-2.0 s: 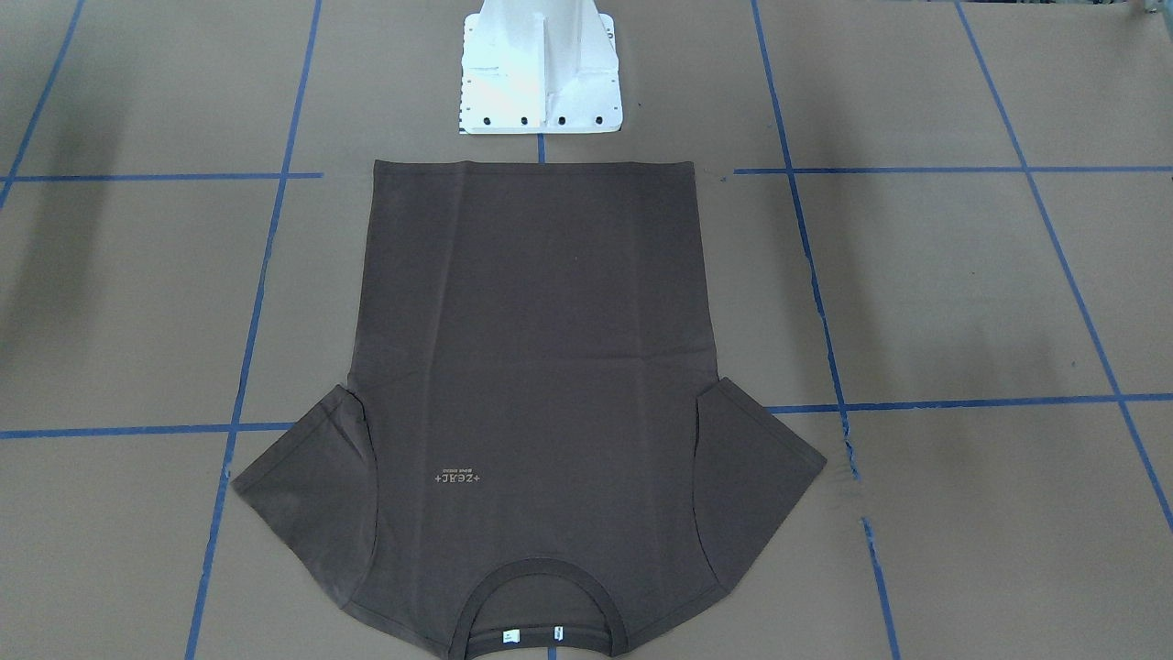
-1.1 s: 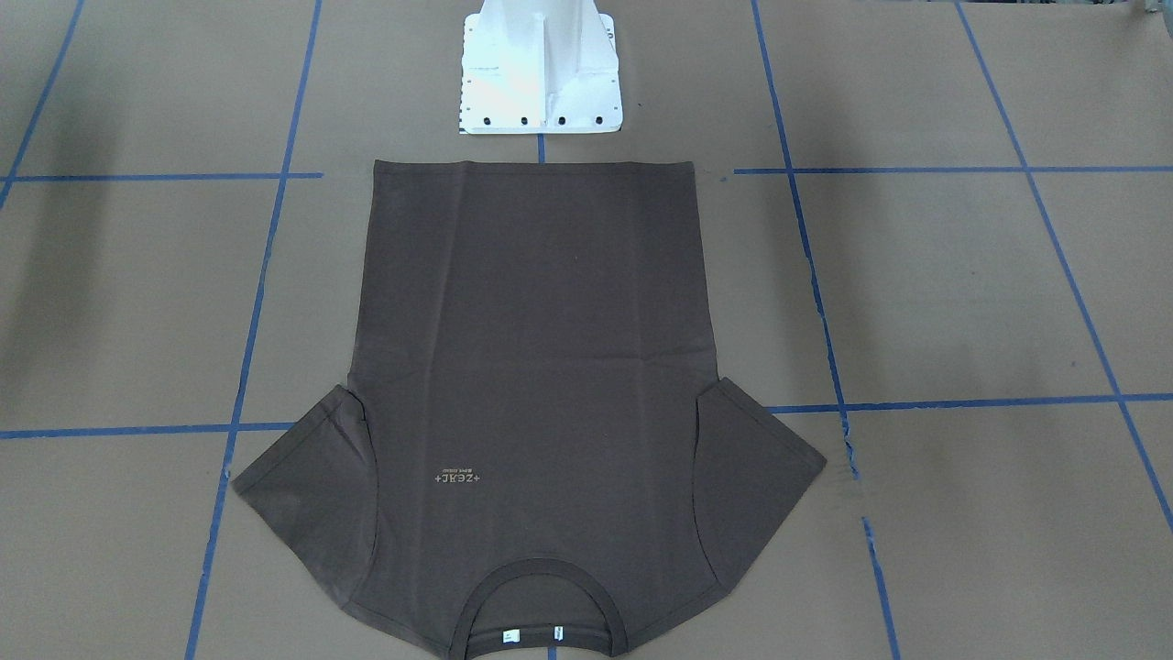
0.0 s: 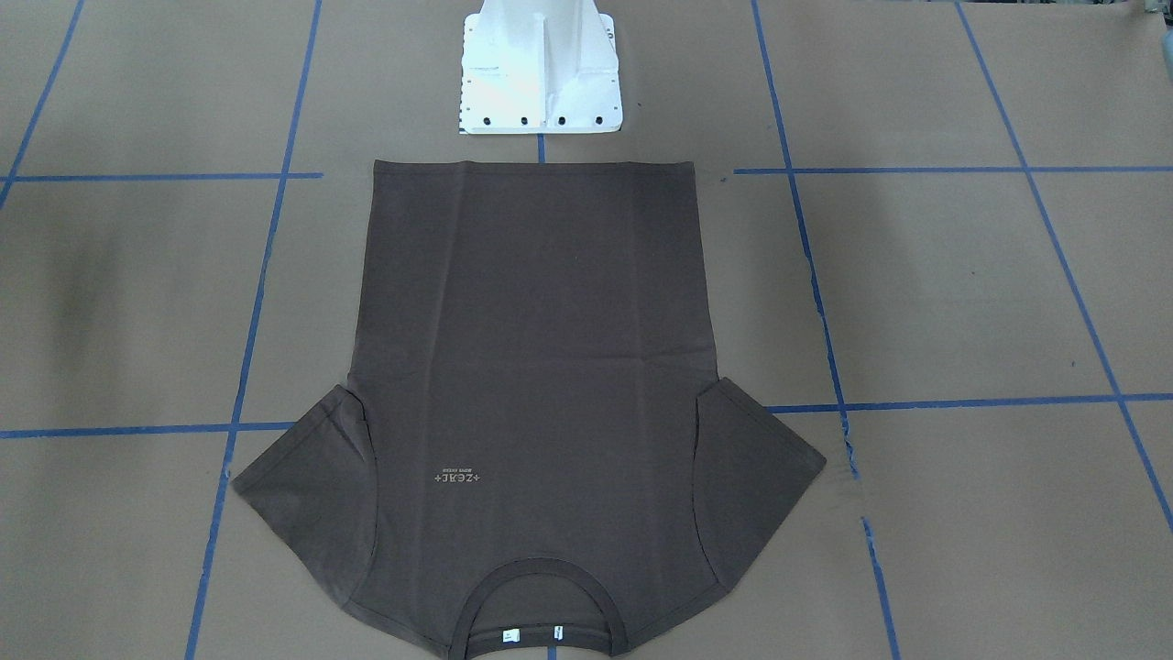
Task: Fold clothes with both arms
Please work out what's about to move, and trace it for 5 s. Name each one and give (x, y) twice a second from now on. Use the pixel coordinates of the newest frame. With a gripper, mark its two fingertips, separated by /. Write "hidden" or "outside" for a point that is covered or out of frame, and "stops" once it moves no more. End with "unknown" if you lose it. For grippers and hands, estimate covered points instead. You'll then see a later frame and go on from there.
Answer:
robot's left gripper: outside outside outside/(1170, 279) outside/(1169, 281) outside/(1169, 282) outside/(1169, 281) outside/(1169, 282) outside/(1168, 283) outside/(1169, 285) outside/(1168, 286) outside/(1147, 295)
robot's right gripper: outside (146, 455)/(71, 463) (238, 467)/(192, 471) (253, 477)/(213, 479) (261, 484)/(224, 486) (259, 488)/(227, 490) (260, 494)/(259, 494) (290, 495)/(289, 495) (369, 482)/(368, 481) (409, 484)/(407, 483) (449, 479)/(400, 476)

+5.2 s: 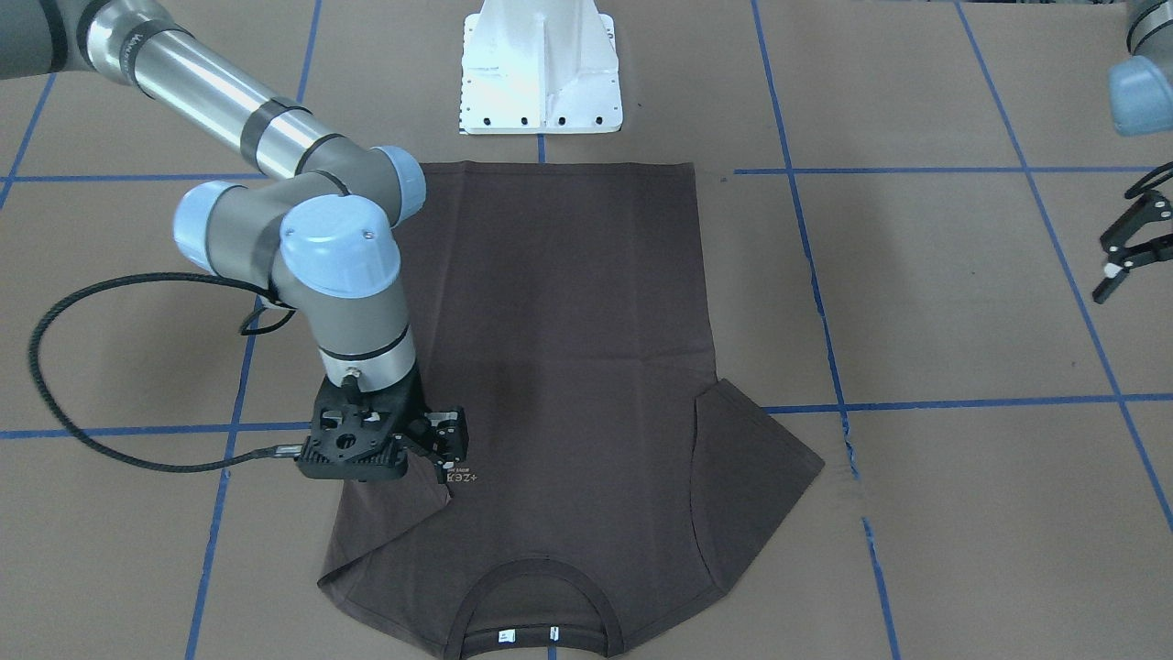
robot's left gripper: outside/(1097, 305) (1015, 433)/(937, 399) (917, 473)/(863, 462) (864, 477)/(818, 473) (842, 472)/(807, 471) (837, 471)/(803, 471) (838, 473)/(804, 473) (829, 472)/(803, 472) (826, 471)/(800, 470) (806, 468)/(805, 468) (750, 461)/(748, 461)
robot's right gripper: (439, 477)/(369, 476) (279, 464)/(191, 476) (139, 425)/(47, 445) (121, 418)/(29, 438) stops

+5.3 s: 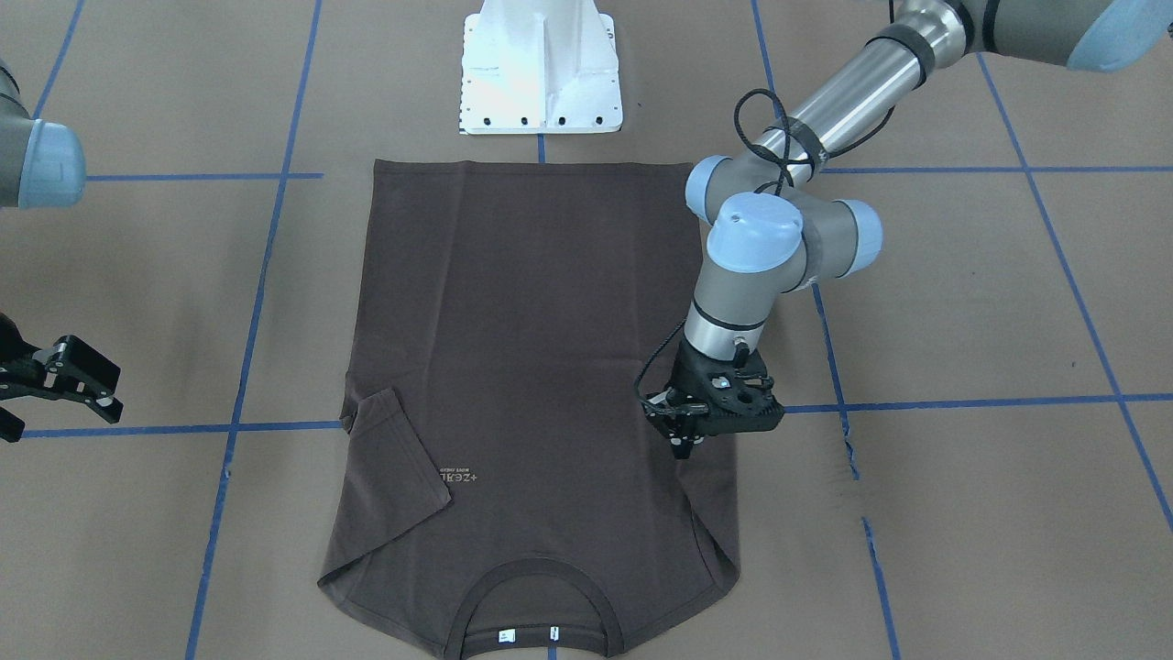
robot's left gripper: (682, 455)/(681, 455) (647, 456)/(645, 456) (677, 435)/(626, 432) (702, 365)/(637, 351) (695, 266)/(638, 250) (710, 203)/(665, 196) (698, 175)/(663, 173) (692, 171)/(664, 170) (675, 169)/(674, 169) stops
robot's right gripper: (115, 416)/(24, 434) (116, 416)/(25, 434) (150, 407)/(63, 420) (282, 308)/(209, 313) (374, 189)/(314, 189) (399, 141)/(348, 140) (402, 137)/(350, 136) (403, 136)/(350, 136) (403, 136)/(350, 135) (391, 145)/(351, 142) (382, 155)/(345, 149)

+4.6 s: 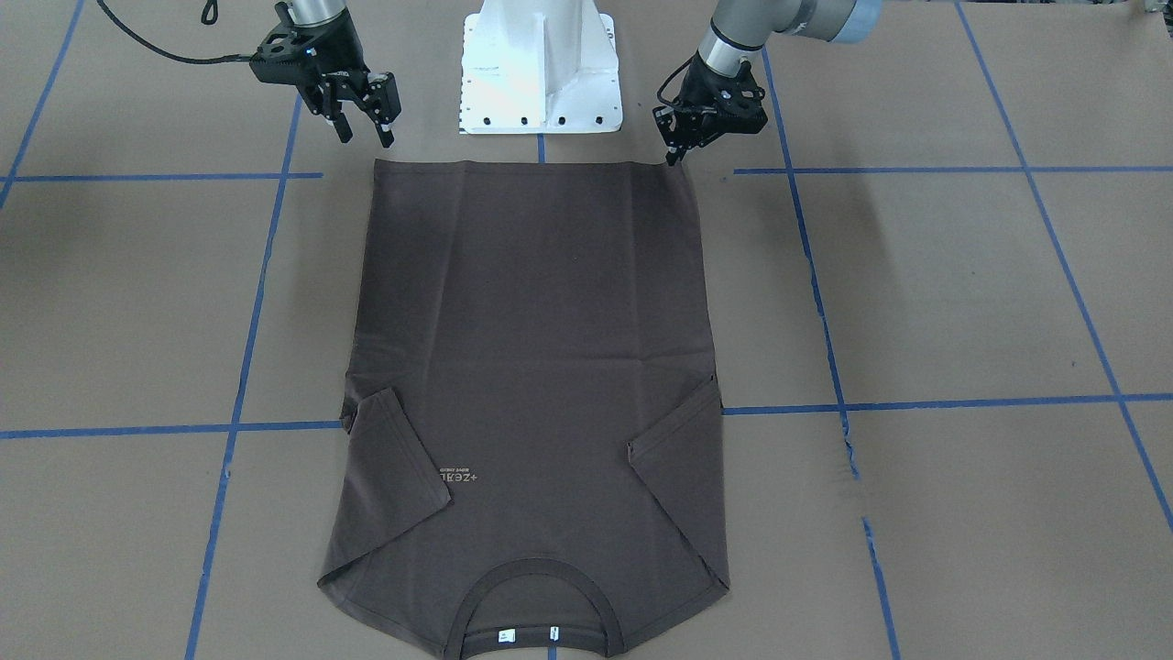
dark brown T-shirt: (531, 403) (531, 403) (531, 403) (531, 403) (531, 403) (531, 389) (528, 355) (532, 315) (537, 272) (536, 306) (536, 342)
robot's left gripper: (671, 165)/(669, 165) (671, 170)/(669, 170) (672, 172)/(670, 172) (672, 173)/(670, 173) (672, 173)/(670, 173) (672, 175)/(671, 175) (679, 128)/(678, 128) (708, 15)/(707, 15) (691, 90)/(689, 89) (745, 223)/(743, 223) (743, 320)/(741, 320)
robot's right gripper: (389, 146)/(349, 142) (382, 157)/(345, 151) (382, 163)/(351, 157) (395, 167)/(368, 162) (393, 168)/(375, 165) (385, 168)/(383, 167) (382, 114)/(380, 114) (376, 17)/(375, 17) (347, 45)/(346, 45) (357, 139)/(355, 139) (357, 219)/(356, 218)

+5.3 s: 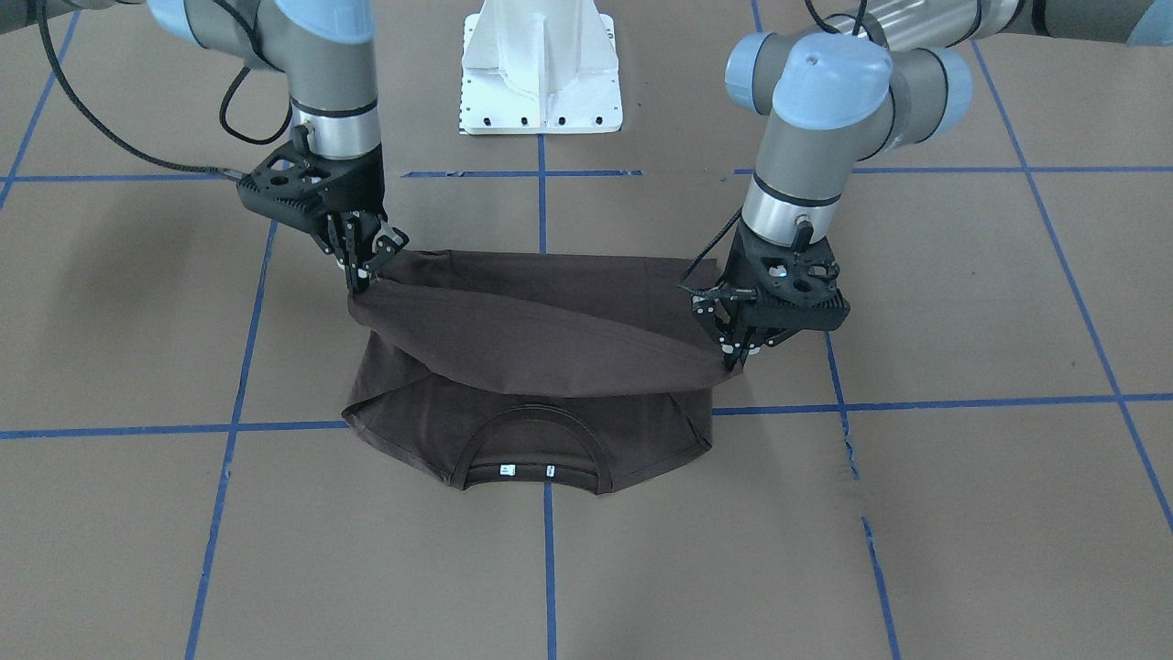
dark brown T-shirt: (535, 363) (537, 363) (538, 363) (539, 364) (540, 364) (541, 365) (541, 365) (541, 365) (541, 365) (541, 365) (559, 381)
robot's left gripper: (734, 367)/(732, 367) (734, 432)/(733, 432) (726, 443)/(724, 443) (739, 427)/(694, 420) (777, 351)/(710, 334) (757, 291)/(715, 283) (731, 274)/(698, 268) (718, 268)/(691, 264) (715, 267)/(689, 264) (711, 269)/(694, 267) (708, 272)/(707, 272)
robot's right gripper: (360, 289)/(358, 289) (353, 375)/(351, 374) (346, 393)/(344, 392) (363, 390)/(330, 380) (373, 358)/(303, 346) stops

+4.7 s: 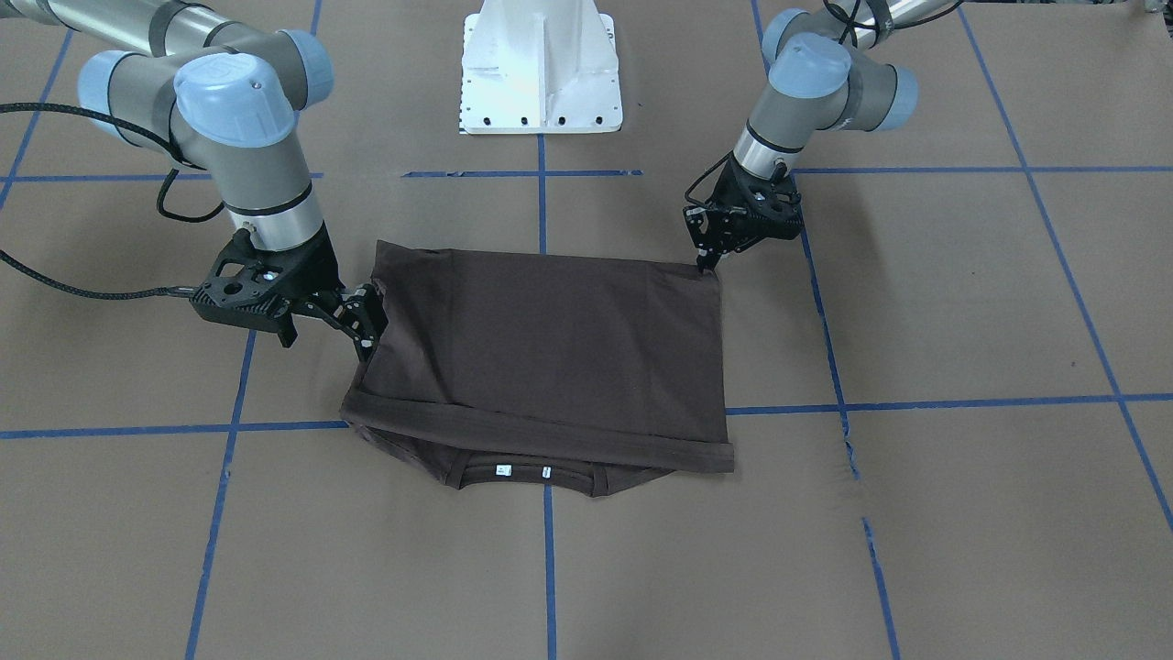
dark brown T-shirt: (541, 365) (573, 394) (606, 424) (635, 450) (645, 458) stops
robot's left gripper: (708, 269)/(697, 268) (727, 289)/(727, 289) (807, 404)/(807, 404) (827, 534)/(826, 534) (865, 552)/(828, 547) (855, 495)/(780, 475) (833, 474)/(762, 455) stops
robot's right gripper: (365, 356)/(295, 344) (365, 356)/(295, 344) (367, 355)/(297, 342) (374, 333)/(303, 322) (411, 312)/(342, 302) (481, 365)/(420, 351) (509, 408)/(464, 396) (507, 403)/(469, 393) (507, 394)/(474, 385) (505, 394)/(477, 386) (493, 392)/(493, 392)

